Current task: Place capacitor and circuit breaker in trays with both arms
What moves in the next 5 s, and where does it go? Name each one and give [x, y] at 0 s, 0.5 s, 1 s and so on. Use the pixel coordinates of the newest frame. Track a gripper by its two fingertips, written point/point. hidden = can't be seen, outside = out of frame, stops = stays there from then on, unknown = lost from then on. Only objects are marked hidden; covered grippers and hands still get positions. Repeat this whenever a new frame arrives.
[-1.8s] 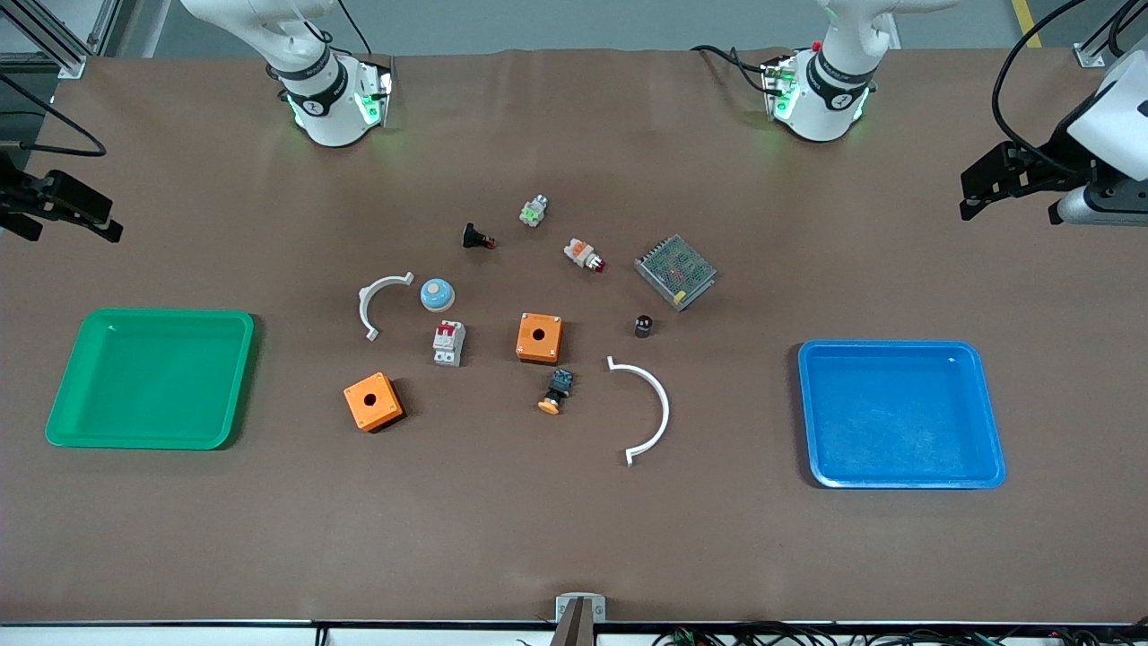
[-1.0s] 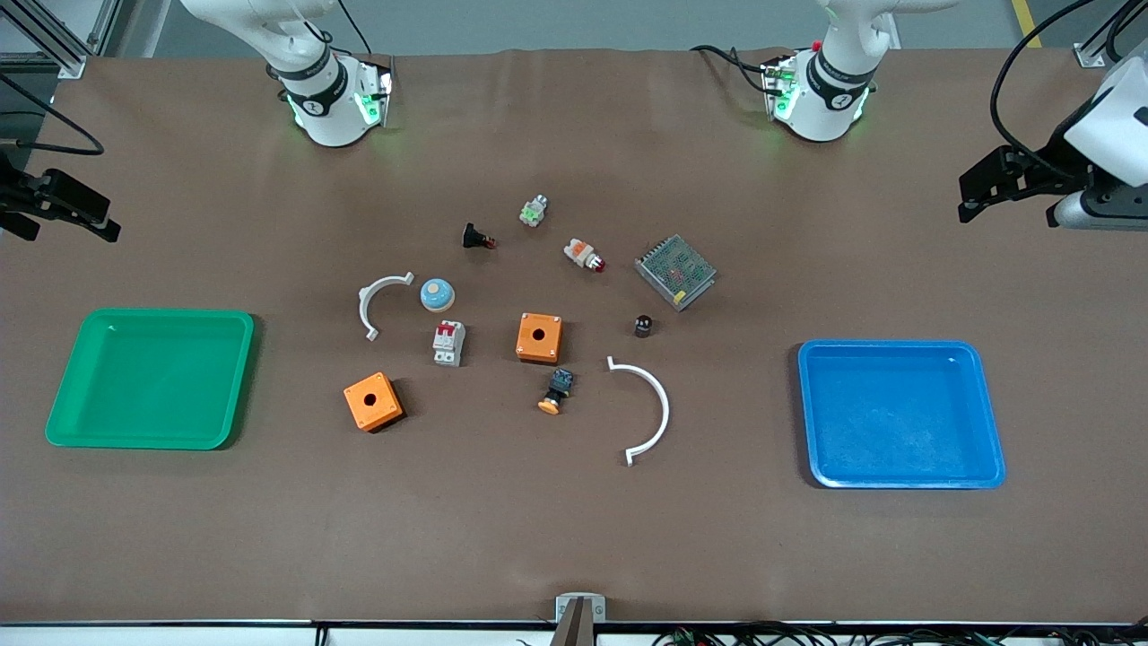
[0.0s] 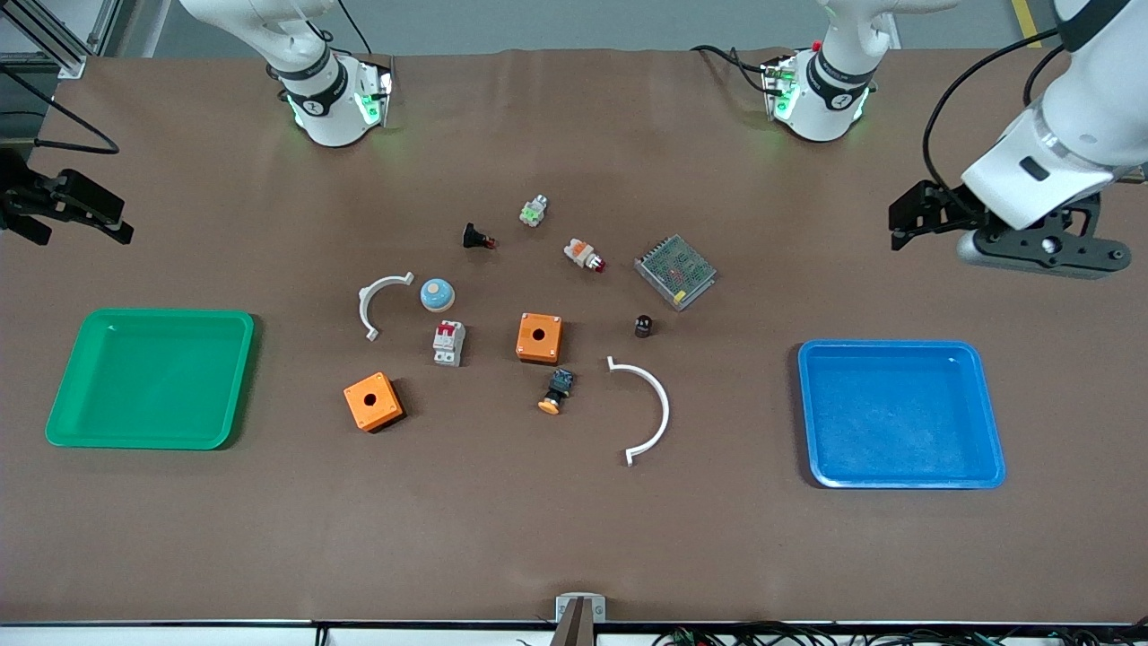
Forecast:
small black capacitor: [642, 325] [642, 325] [642, 325] [642, 325] hidden hidden hidden hidden [698, 355] [766, 372] [866, 381]
robot's left gripper: [899, 244]/[975, 254] [792, 291]/[861, 298] [687, 323]/[745, 321] [646, 324]/[691, 320] [638, 324]/[676, 321] [626, 326]/[656, 323] [628, 325]/[649, 323] [632, 332]/[648, 329] [676, 353]/[693, 348] [763, 383]/[782, 377] [867, 387]/[888, 384]
robot's right gripper: [52, 238]/[128, 237] [70, 246]/[147, 243] [138, 270]/[212, 261] [244, 282]/[312, 280] [360, 296]/[420, 289] [406, 305]/[459, 302] [418, 314]/[467, 312] [414, 330]/[462, 329] [414, 335]/[461, 337] [424, 339]/[458, 340] [436, 339]/[456, 340]

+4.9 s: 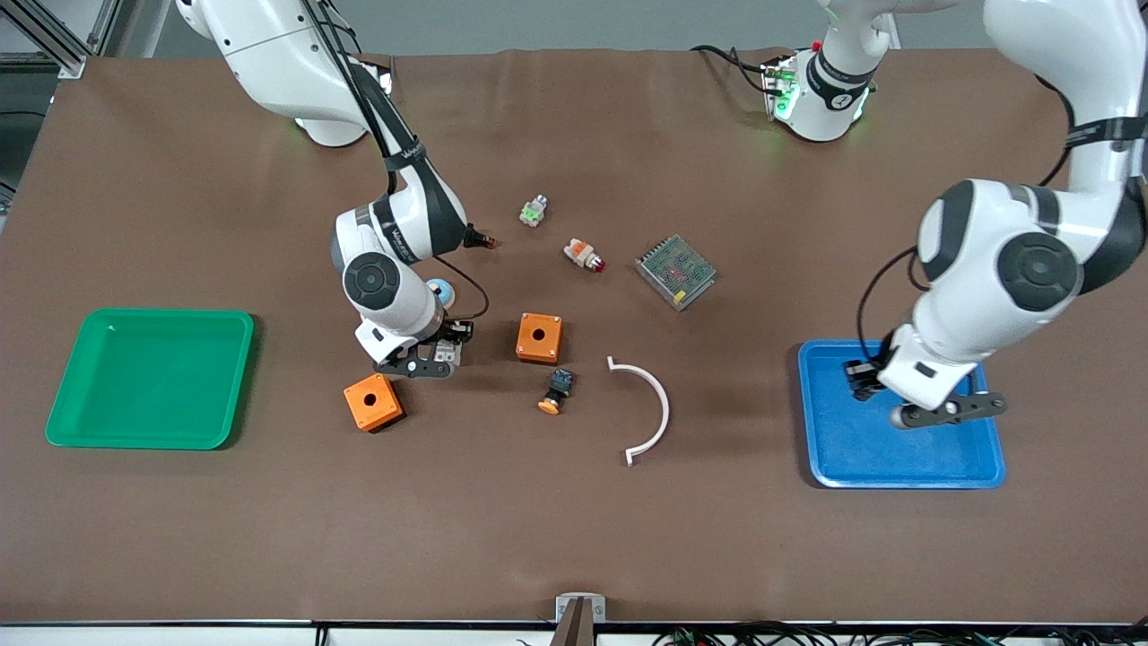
small black capacitor: [861, 380] [904, 387] [926, 393] [924, 401] stops
white and red circuit breaker: [448, 343] [432, 343] [355, 343] [238, 352] [179, 362] [166, 365] [155, 368] stops
robot's left gripper: [854, 387]/[875, 384] [904, 388]/[924, 386] [925, 400]/[943, 400] [913, 407]/[931, 408] [912, 419]/[956, 423] [959, 388]/[1026, 394] [1004, 324]/[1080, 325] [979, 288]/[1060, 293] [979, 254]/[1061, 258] [977, 245]/[1059, 248] [955, 243]/[1032, 249]
robot's right gripper: [436, 339]/[456, 340] [433, 341]/[453, 343] [341, 332]/[363, 337] [206, 350]/[228, 351] [150, 362]/[171, 363] [141, 365]/[161, 364] [132, 365]/[153, 364] [110, 373]/[152, 372] [81, 354]/[137, 354] [91, 306]/[153, 309] [65, 269]/[133, 271]

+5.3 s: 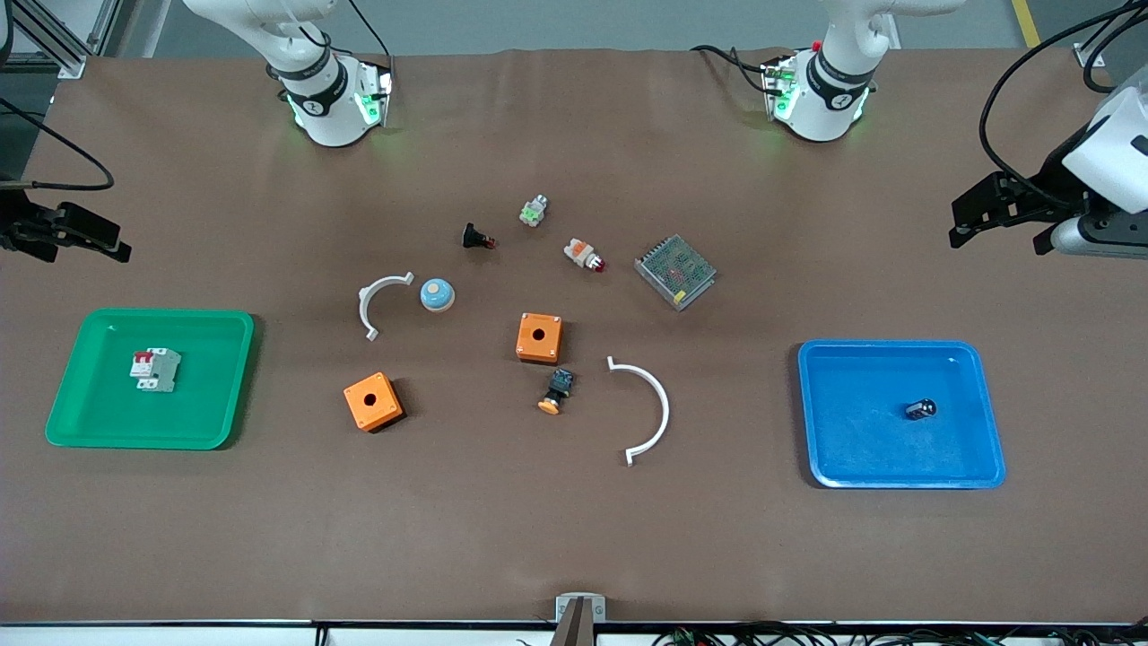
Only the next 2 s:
robot's left gripper: [955, 242]/[1032, 248] [952, 236]/[1031, 242] [954, 225]/[1033, 231] stops

